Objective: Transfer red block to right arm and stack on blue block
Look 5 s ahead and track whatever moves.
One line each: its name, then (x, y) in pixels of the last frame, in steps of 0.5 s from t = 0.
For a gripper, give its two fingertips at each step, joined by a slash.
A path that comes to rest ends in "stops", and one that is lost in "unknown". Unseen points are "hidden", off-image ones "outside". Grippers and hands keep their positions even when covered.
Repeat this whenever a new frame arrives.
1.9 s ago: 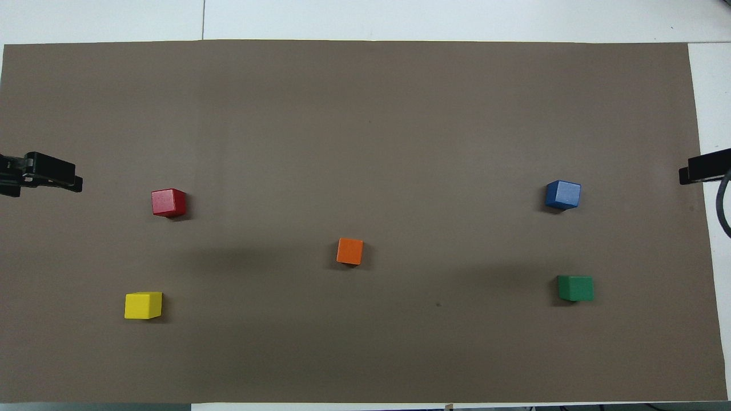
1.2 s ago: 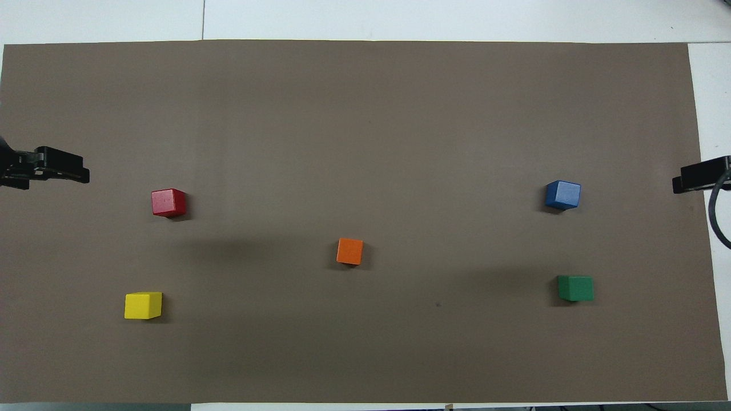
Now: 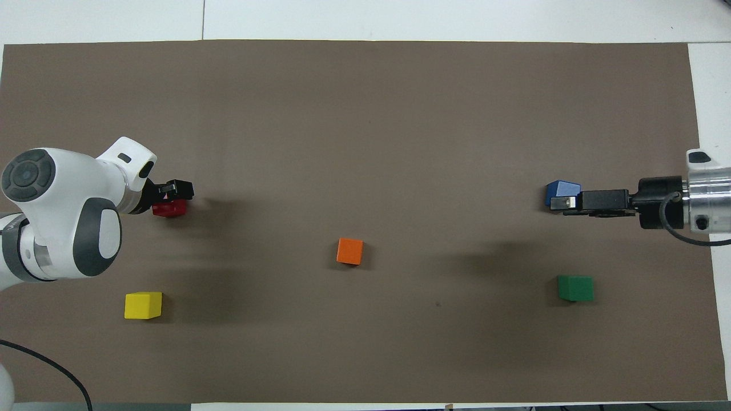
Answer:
red block: (169, 203) (171, 203) (165, 199) (203, 218) (256, 234) (294, 250) (346, 282) (366, 294) (365, 295) (361, 293) (357, 289)
robot's left gripper: (187, 193)/(148, 202) (191, 199)/(159, 207) (180, 193)/(156, 204) (222, 206)/(204, 232) (271, 223)/(266, 256) (330, 253)/(335, 288) (364, 268)/(369, 302) (371, 273)/(377, 308) (368, 273)/(374, 307) (367, 272)/(373, 309) (351, 255)/(363, 315)
robot's right gripper: (561, 209)/(549, 204) (493, 219)/(499, 217) (434, 238)/(462, 235) (382, 251)/(419, 250) (380, 257)/(423, 254) (378, 263)/(419, 257) (361, 270)/(404, 263) (343, 277)/(387, 270) (343, 279)/(369, 275) (342, 278)/(367, 274) (337, 273)/(361, 270)

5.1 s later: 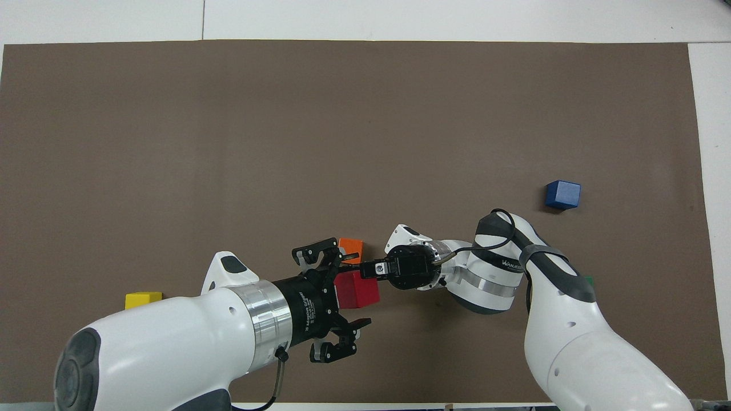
red block: (356, 289) (350, 251) (345, 227) (345, 208) (353, 204) (399, 211) (463, 209) (530, 203) (562, 199) (572, 198) (581, 196)
robot's left gripper: (344, 251)/(356, 311) (266, 244)/(262, 303) (173, 222)/(149, 270) (85, 230)/(28, 257) (65, 216)/(1, 235) (90, 203)/(27, 215) (93, 202)/(31, 213) (89, 201)/(26, 212) (90, 193)/(27, 203) (98, 186)/(35, 193) (112, 185)/(50, 188)
robot's right gripper: (336, 271)/(360, 267) (334, 241)/(354, 234) (332, 211)/(344, 202) (338, 199)/(338, 187) (360, 198)/(349, 185) (404, 203)/(383, 194) (473, 199)/(448, 195) (548, 192)/(520, 189) (577, 190)/(550, 185) (592, 183)/(565, 182) (592, 185)/(567, 180)

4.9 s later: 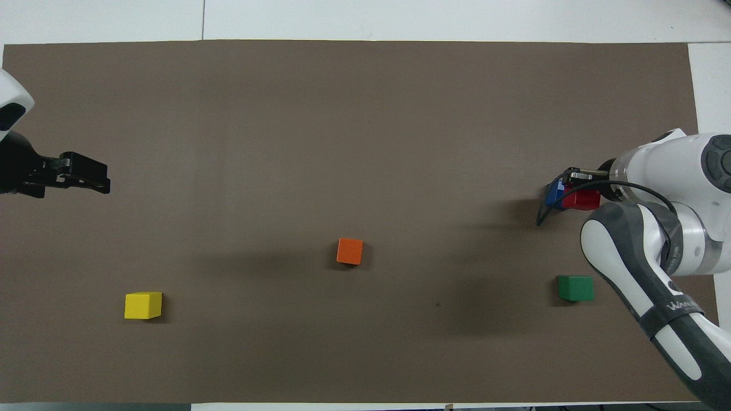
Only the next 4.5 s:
robot's right gripper: (595, 186)/(569, 181) (592, 185)/(567, 180) (588, 183)/(564, 178) (588, 182)/(564, 177) (596, 182)/(560, 174) (617, 171)/(571, 164) (680, 153)/(623, 149) (719, 199)/(653, 196) (728, 208)/(661, 208) (730, 200)/(663, 200)

